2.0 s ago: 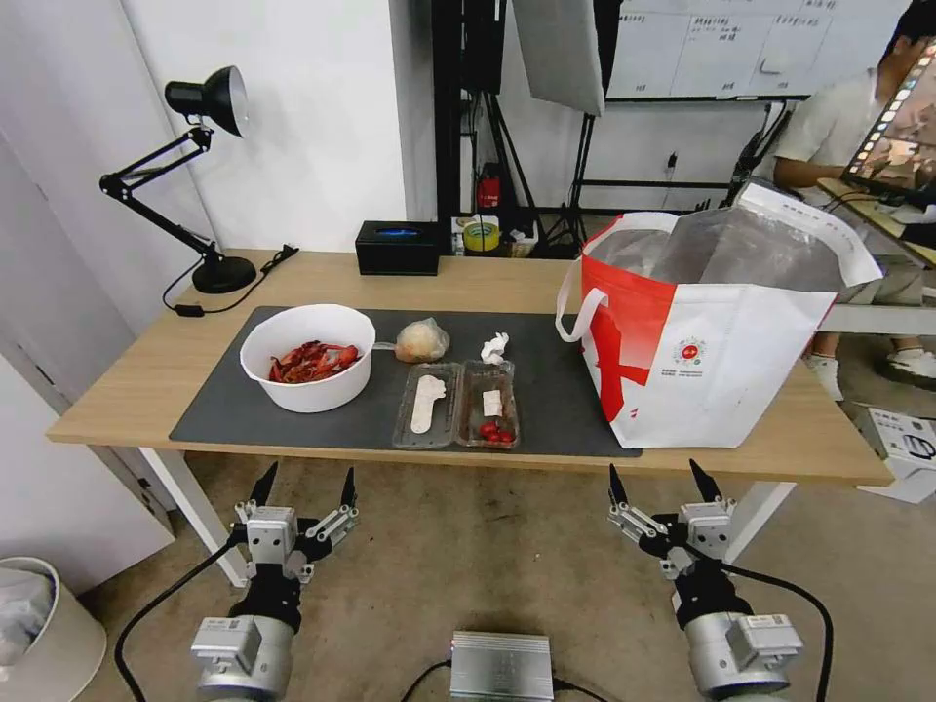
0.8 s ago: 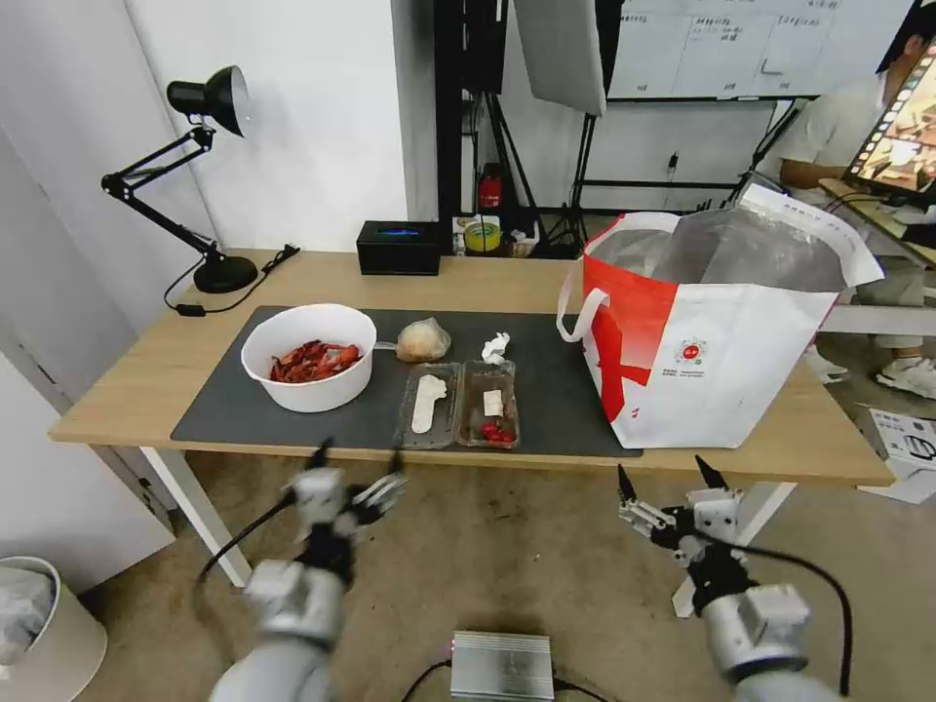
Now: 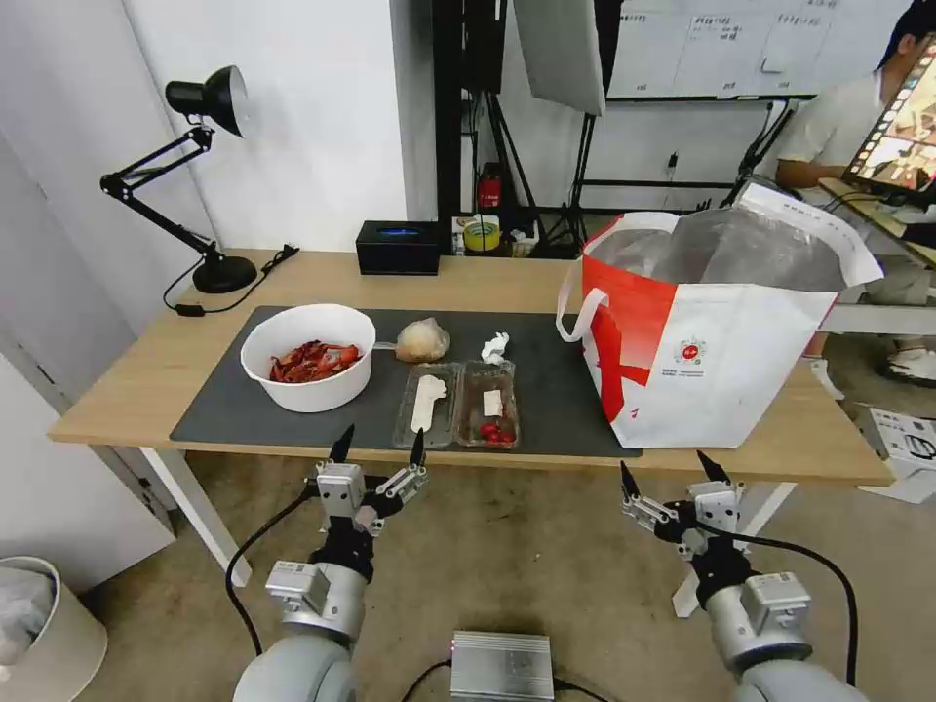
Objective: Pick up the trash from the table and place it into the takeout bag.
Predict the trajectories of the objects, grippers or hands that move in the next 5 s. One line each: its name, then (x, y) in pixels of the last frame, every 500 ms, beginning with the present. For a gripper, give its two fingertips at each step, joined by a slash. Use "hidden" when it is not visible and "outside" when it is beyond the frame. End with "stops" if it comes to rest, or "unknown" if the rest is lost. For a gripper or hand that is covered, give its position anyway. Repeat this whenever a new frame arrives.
robot's left gripper: (350, 430)/(422, 432) (373, 463)/(434, 453) (423, 486)/(465, 455) (433, 470)/(461, 429) (427, 460)/(453, 416) (429, 462)/(457, 417) (439, 458)/(468, 414) (434, 454)/(463, 410) (435, 448)/(463, 404) (427, 429)/(452, 382) (433, 416)/(459, 371)
robot's right gripper: (701, 457)/(624, 466) (692, 452)/(616, 464) (689, 450)/(612, 463) (691, 450)/(612, 463) (686, 453)/(607, 467) (688, 453)/(609, 466) (689, 454)/(610, 467) (684, 457)/(605, 469) stops

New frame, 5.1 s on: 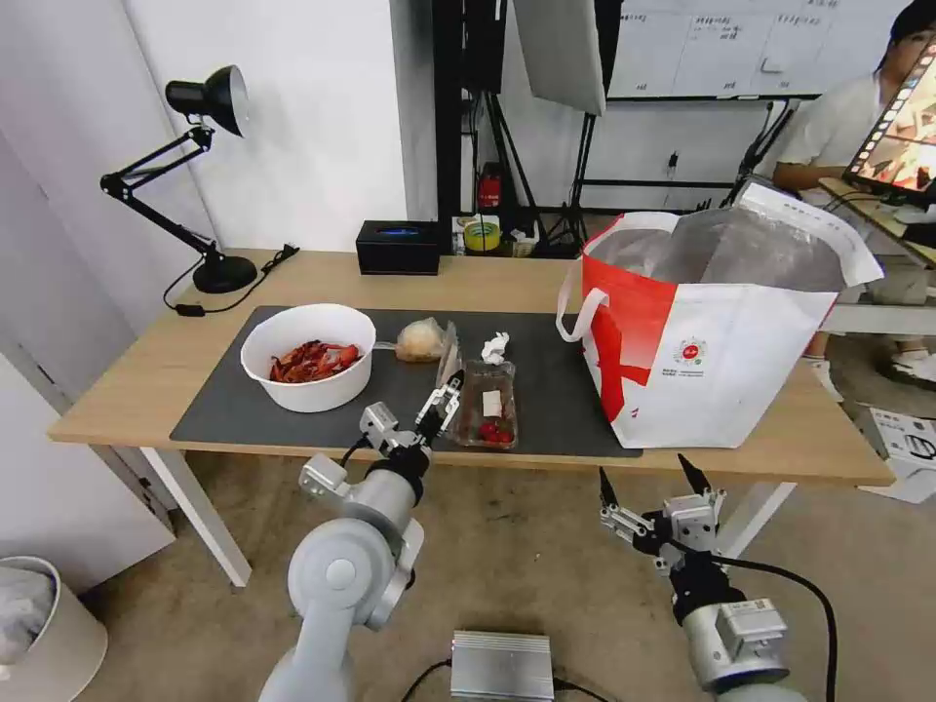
robot's left gripper: (436, 416)/(461, 372) (478, 431)/(509, 389) (477, 428)/(513, 389) (450, 353)/(493, 366) (502, 388)/(511, 395) (493, 400)/(494, 400) (493, 408)/(493, 408) stops
robot's right gripper: (681, 461)/(603, 473) (685, 462)/(606, 473) (692, 461)/(611, 473) (691, 462)/(610, 474) (696, 462)/(614, 473) (695, 461)/(614, 471) (670, 447)/(604, 436) (620, 421)/(586, 393) (573, 401)/(548, 370) (551, 396)/(520, 365) (528, 392)/(493, 364)

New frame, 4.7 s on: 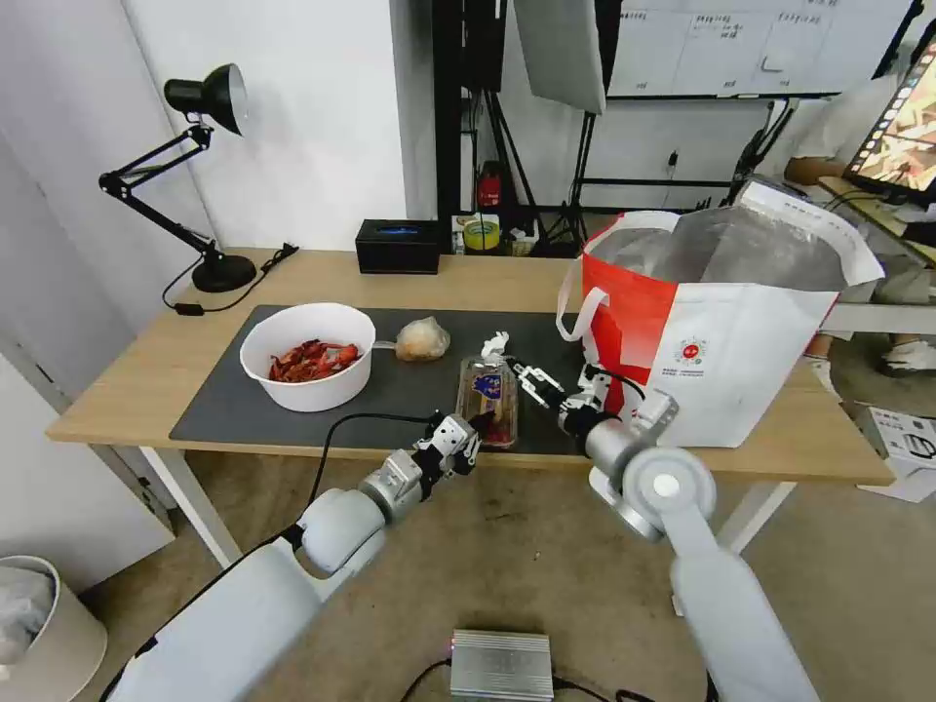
clear plastic clamshell box: (487, 401) (487, 401) (487, 401) (487, 399) (487, 398) (484, 399) (479, 402) (477, 402) (477, 393) (529, 316) (634, 239)
robot's left gripper: (493, 414)/(493, 414) (490, 415)/(490, 415) (489, 415)/(489, 415) (489, 419)/(490, 420) (489, 417)/(489, 418) (487, 412)/(487, 412) (488, 410)/(488, 410) (474, 412)/(474, 412) (429, 419)/(430, 419) (404, 419)/(419, 430) (374, 414)/(425, 443)
robot's right gripper: (539, 392)/(507, 363) (524, 393)/(488, 365) (516, 392)/(479, 364) (508, 394)/(470, 367) (503, 390)/(464, 364) (497, 391)/(468, 371) (490, 389)/(482, 384) (487, 387)/(487, 387) (486, 378)/(486, 378) (515, 308)/(515, 308) (662, 190)/(662, 190)

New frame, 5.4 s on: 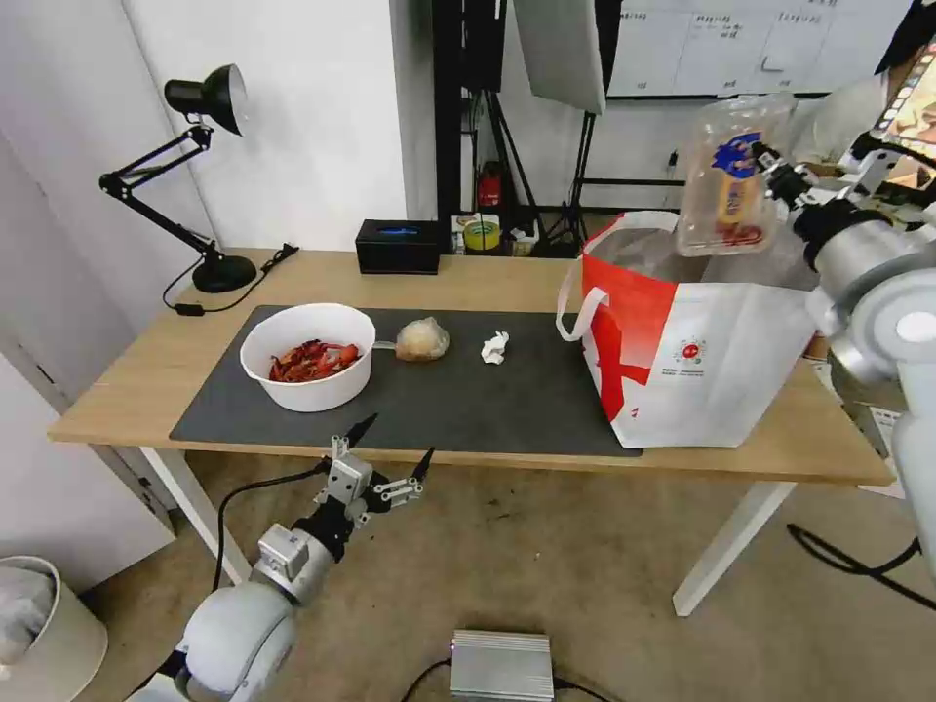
clear plastic clamshell box: (733, 177) (727, 218) (710, 253) hidden hidden hidden hidden hidden hidden hidden hidden
robot's left gripper: (372, 417)/(432, 451) (380, 418)/(440, 452) (383, 418)/(443, 453) (383, 419)/(443, 453) (384, 417)/(444, 452) (381, 411)/(443, 444) (371, 410)/(432, 441) (375, 428)/(435, 459) (372, 441)/(431, 471) (338, 439)/(398, 464) (330, 441)/(390, 467)
robot's right gripper: (753, 149)/(753, 149) (751, 199)/(751, 199) (730, 229)/(730, 229) (713, 253)/(706, 245) (720, 263)/(690, 233) (714, 195)/(670, 173) (647, 320)/(586, 336) (632, 399)/(571, 413) (628, 425)/(568, 436) (619, 453)/(560, 459) (621, 454)/(562, 461)

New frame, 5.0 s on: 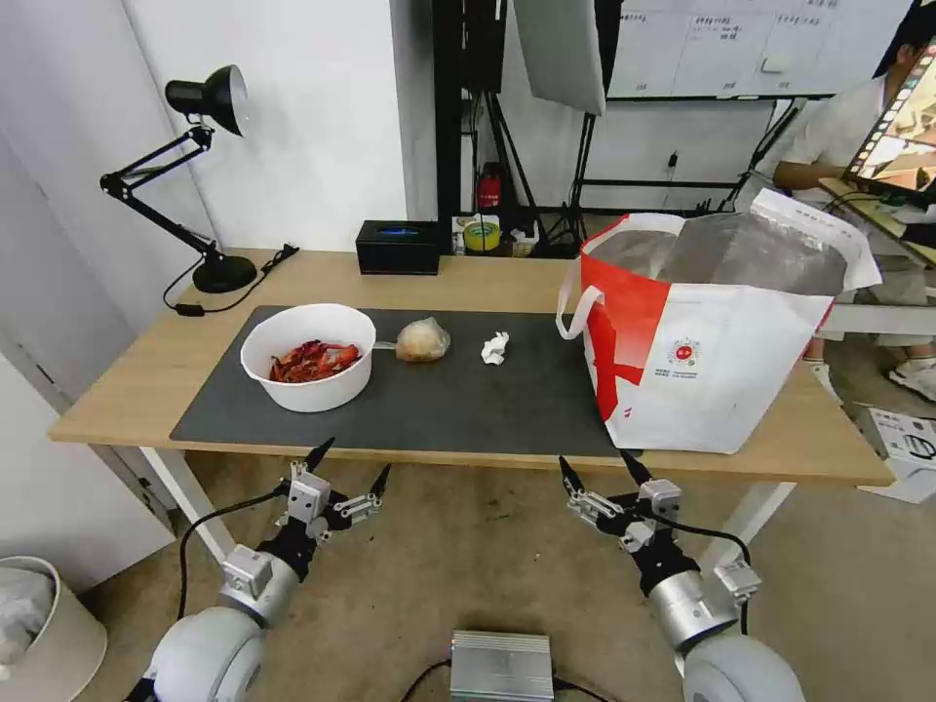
robot's right gripper: (621, 454)/(562, 462) (600, 403)/(546, 409) (547, 363)/(494, 366) (527, 346)/(474, 346) (519, 337)/(468, 337) (516, 339)/(466, 340) (514, 337)/(464, 340) (515, 343)/(467, 346) (508, 347)/(475, 349) (498, 348)/(492, 348) (493, 327)/(493, 327)

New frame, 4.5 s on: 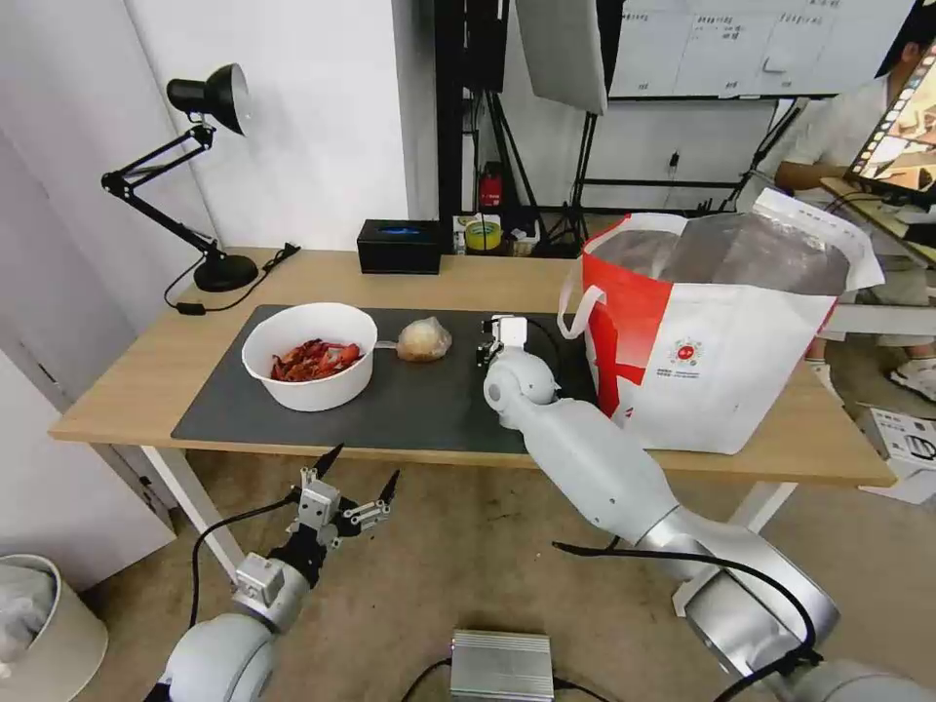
robot's right gripper: (498, 348)/(492, 348) (493, 327)/(493, 327) (528, 259)/(528, 259) (647, 211)/(647, 211) (681, 248)/(677, 247) (703, 246)/(661, 237) (666, 219)/(603, 205) (608, 305)/(550, 316) (606, 393)/(549, 406) (610, 460)/(550, 474) (612, 475)/(551, 486)

